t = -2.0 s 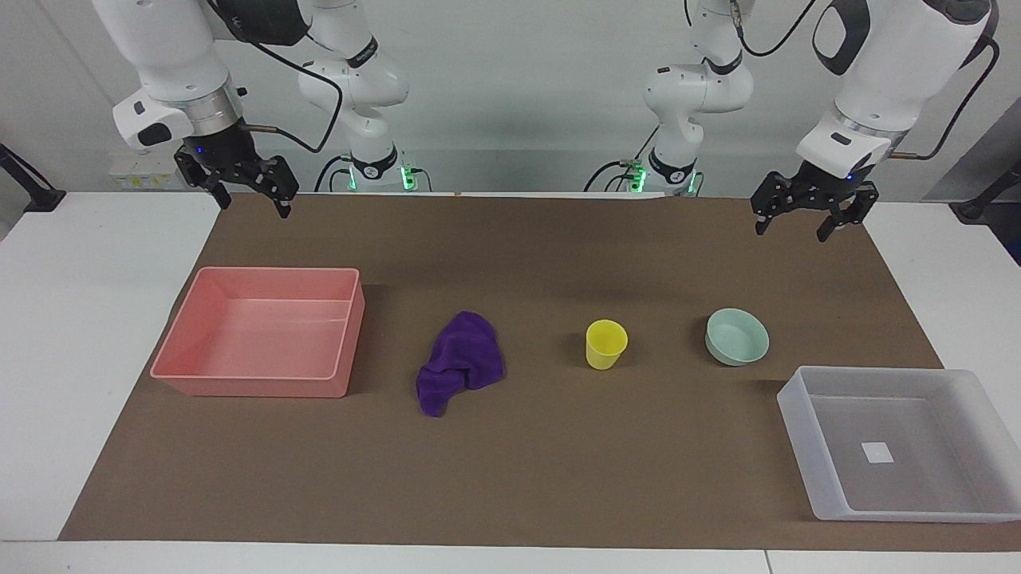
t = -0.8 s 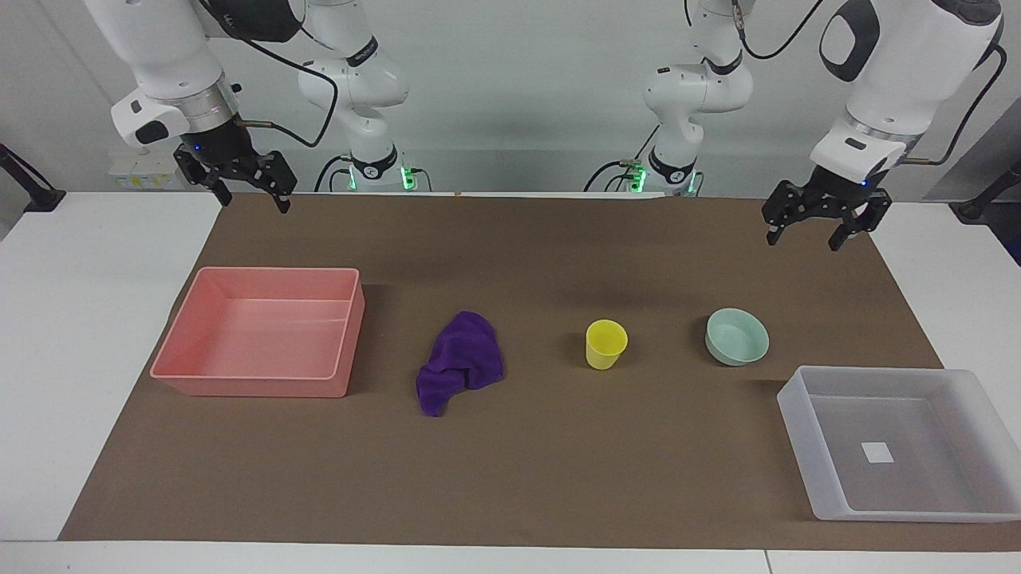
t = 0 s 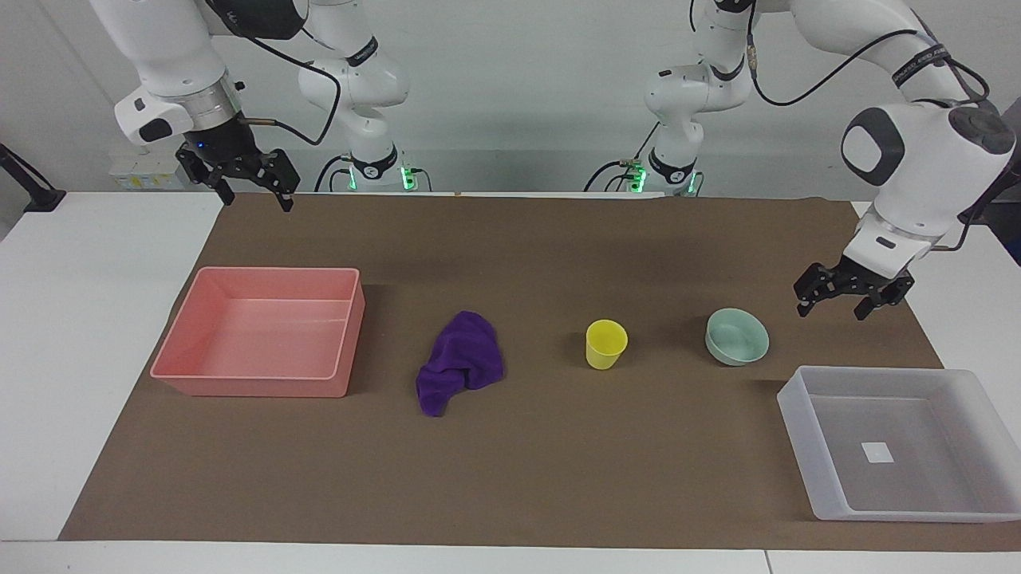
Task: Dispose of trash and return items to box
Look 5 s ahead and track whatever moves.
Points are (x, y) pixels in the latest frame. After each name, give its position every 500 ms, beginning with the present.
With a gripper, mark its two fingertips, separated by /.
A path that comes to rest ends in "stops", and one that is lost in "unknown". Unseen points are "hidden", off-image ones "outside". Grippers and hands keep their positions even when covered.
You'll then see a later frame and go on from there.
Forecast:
pale green bowl: (737, 336) (737, 336) (737, 336) (728, 336) (746, 337) (802, 347) (855, 394) (888, 426) (892, 441) (885, 450) (885, 450)
robot's left gripper: (805, 314)/(858, 316) (771, 329)/(817, 332) (737, 331)/(778, 334) (746, 337)/(756, 337) (774, 337)/(775, 337) (834, 344)/(835, 344) (892, 391)/(893, 391) (926, 419)/(927, 418) (919, 436)/(920, 436) (905, 441)/(934, 435) (888, 400)/(947, 397)
robot's right gripper: (232, 203)/(287, 209) (234, 203)/(288, 209) (235, 204)/(289, 210) (236, 204)/(290, 210) (241, 203)/(294, 209) (278, 247)/(331, 250) (360, 302)/(409, 305) (403, 346)/(449, 349) (430, 365)/(465, 366) (451, 363)/(453, 363) (434, 323)/(437, 324)

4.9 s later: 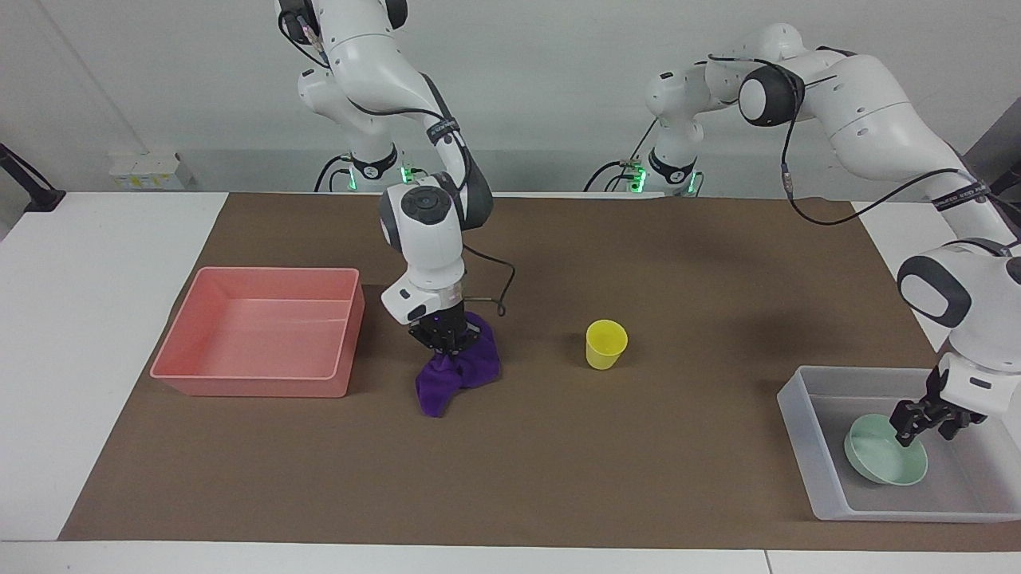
purple cloth: (458, 360) (407, 311) (301, 297) (265, 304) (281, 326) (288, 330) stops
yellow cup: (605, 344) (605, 344) (605, 344) (605, 344) (605, 344) (607, 346) (728, 354) (851, 388) (882, 416) (891, 436) (896, 449)
robot's left gripper: (907, 419)/(964, 414) (785, 336)/(842, 342) (662, 323)/(713, 331) (605, 335)/(651, 344) (607, 355)/(627, 359) (650, 353)/(652, 353) (768, 363)/(770, 363) (879, 393)/(881, 393) (907, 433)/(909, 433) (911, 439)/(913, 439) (902, 446)/(920, 442)
robot's right gripper: (439, 336)/(441, 337) (393, 292)/(396, 292) (286, 280)/(288, 281) (251, 299)/(254, 299) (270, 319)/(273, 320) (270, 330)/(283, 331) (246, 315)/(292, 320) (241, 274)/(290, 283) (223, 233)/(275, 243) (203, 193)/(258, 203) (209, 199)/(264, 206)

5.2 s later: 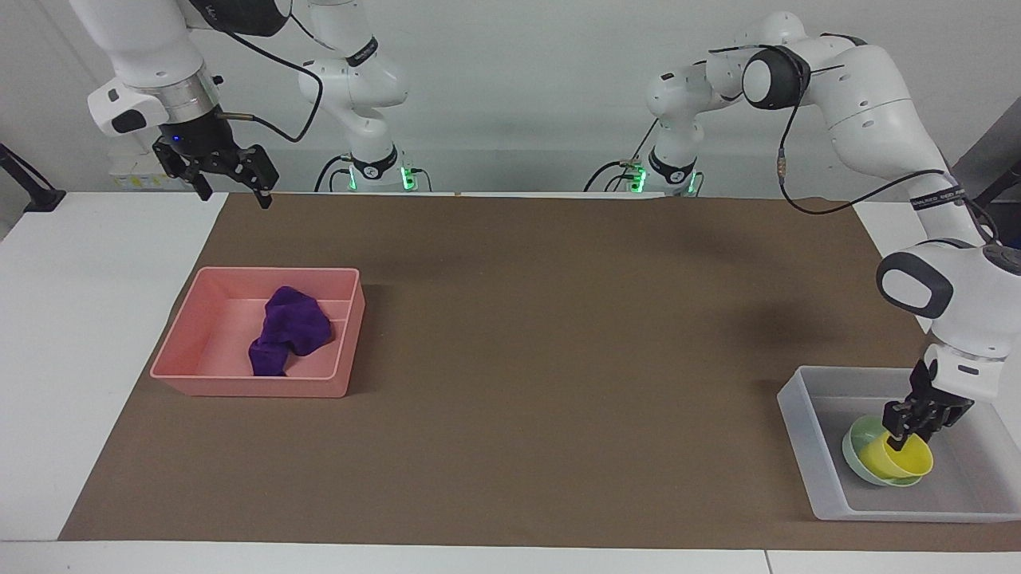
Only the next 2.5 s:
robot's left gripper: (897, 446)/(925, 440) (863, 419)/(919, 418) (795, 330)/(854, 336) (788, 261)/(847, 268) (786, 219)/(843, 226) (788, 219)/(845, 226)

